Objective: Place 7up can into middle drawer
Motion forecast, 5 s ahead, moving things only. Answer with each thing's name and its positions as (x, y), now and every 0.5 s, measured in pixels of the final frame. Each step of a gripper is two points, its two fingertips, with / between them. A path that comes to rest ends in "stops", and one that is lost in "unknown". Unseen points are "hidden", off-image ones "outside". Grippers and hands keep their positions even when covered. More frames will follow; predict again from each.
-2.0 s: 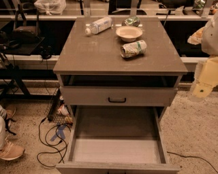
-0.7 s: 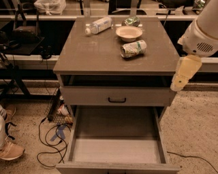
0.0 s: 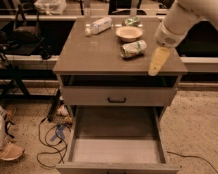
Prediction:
white and green 7up can: (134, 49) (134, 49) (134, 49) (134, 49) (134, 49) (134, 49) (133, 50) (137, 48) (151, 46) (155, 50) (158, 55)
robot gripper with yellow fingers: (152, 74)/(151, 67) (147, 68)/(146, 61) (147, 67)/(145, 59) (142, 64)/(141, 57) (139, 62)/(138, 54) (136, 61)/(135, 52) (130, 58)/(130, 48) (133, 56)/(133, 47) (146, 53)/(145, 45) (150, 58)/(150, 49) (154, 64)/(152, 54)

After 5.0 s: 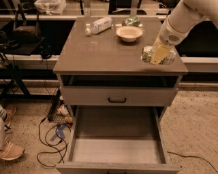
white and green 7up can: (158, 55) (161, 81) (154, 104) (150, 113) (143, 117) (126, 126) (117, 129) (118, 130) (120, 134) (123, 135) (126, 137)
robot gripper with yellow fingers: (154, 64)/(152, 54) (156, 88)/(155, 79) (149, 111)/(149, 102) (145, 120)/(146, 111) (138, 124)/(139, 115) (120, 132)/(121, 124) (111, 134)/(112, 127) (112, 135)/(113, 128) (114, 137)/(115, 130) (117, 138)/(118, 131) (120, 139)/(121, 132)

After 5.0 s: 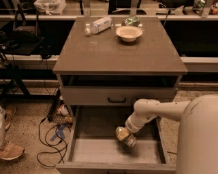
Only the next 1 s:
white and green 7up can: (126, 137) (128, 138) (121, 144)
robot gripper with yellow fingers: (120, 139)/(121, 132) (126, 139)/(126, 132) (133, 142)/(134, 135)

